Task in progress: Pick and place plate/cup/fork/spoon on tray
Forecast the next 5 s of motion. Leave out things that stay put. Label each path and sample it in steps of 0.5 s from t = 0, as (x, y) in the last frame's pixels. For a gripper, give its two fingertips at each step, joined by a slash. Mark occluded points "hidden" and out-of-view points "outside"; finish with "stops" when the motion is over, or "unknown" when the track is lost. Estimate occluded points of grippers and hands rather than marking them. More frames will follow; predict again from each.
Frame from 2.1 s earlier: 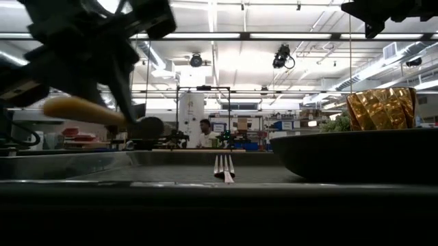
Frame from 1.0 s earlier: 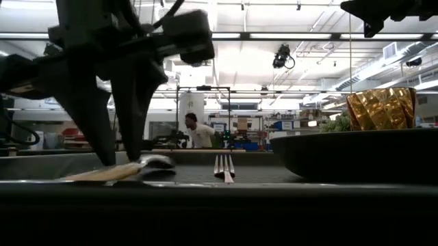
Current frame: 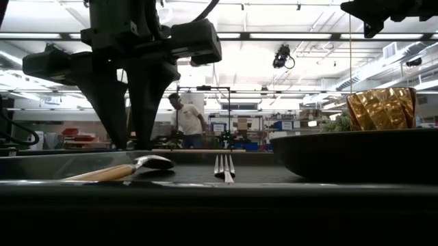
spoon with wooden handle: (120, 170) (111, 169) (102, 167) (92, 166) (86, 167) (79, 167) (80, 168) (93, 169) (105, 171) (118, 171) (129, 171)
robot's left gripper: (124, 147)/(143, 145) (122, 166)/(144, 164) (126, 176)/(145, 175) (145, 164)/(147, 164) (125, 150)/(125, 150) (120, 154)/(120, 155) (121, 167)/(123, 167) (127, 171)/(141, 174) (115, 149)/(135, 150) (68, 150)/(76, 150) (56, 174)/(58, 175)

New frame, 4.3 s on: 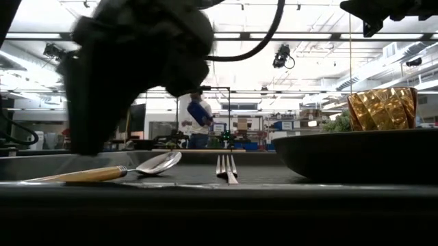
spoon with wooden handle: (113, 172) (124, 171) (136, 171) (148, 171) (164, 170) (179, 169) (178, 170) (172, 171) (181, 170) (181, 172) (177, 171)
robot's left gripper: (77, 149)/(88, 149) (54, 171)/(57, 173) (81, 177)/(86, 177) (124, 178)/(131, 178) (164, 158)/(172, 157) (186, 147)/(191, 147) (181, 160)/(189, 160) (171, 167)/(188, 167) (173, 174)/(192, 174) (178, 176)/(192, 175) (166, 177)/(180, 176)

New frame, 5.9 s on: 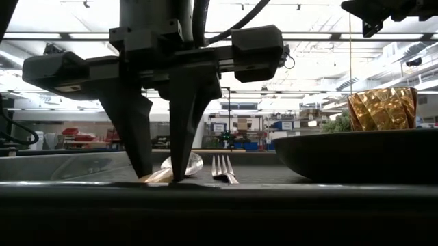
robot's left gripper: (147, 180)/(176, 177) (142, 124)/(177, 122) (281, 29)/(293, 22) (297, 20)/(296, 18) (292, 37)/(291, 38) (298, 32)/(298, 32) (301, 1)/(301, 0) outside outside outside outside
robot's right gripper: outside/(343, 7) outside/(346, 7) (365, 4)/(354, 13) (367, 13)/(355, 23) (351, 31)/(344, 39) (339, 40)/(339, 44) stops

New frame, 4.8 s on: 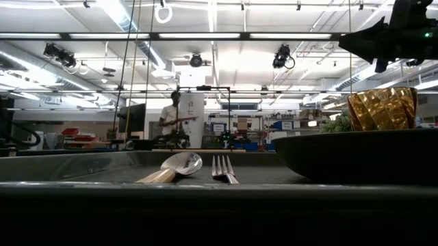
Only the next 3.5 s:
robot's left gripper: outside outside outside outside outside (44, 1)/outside stops

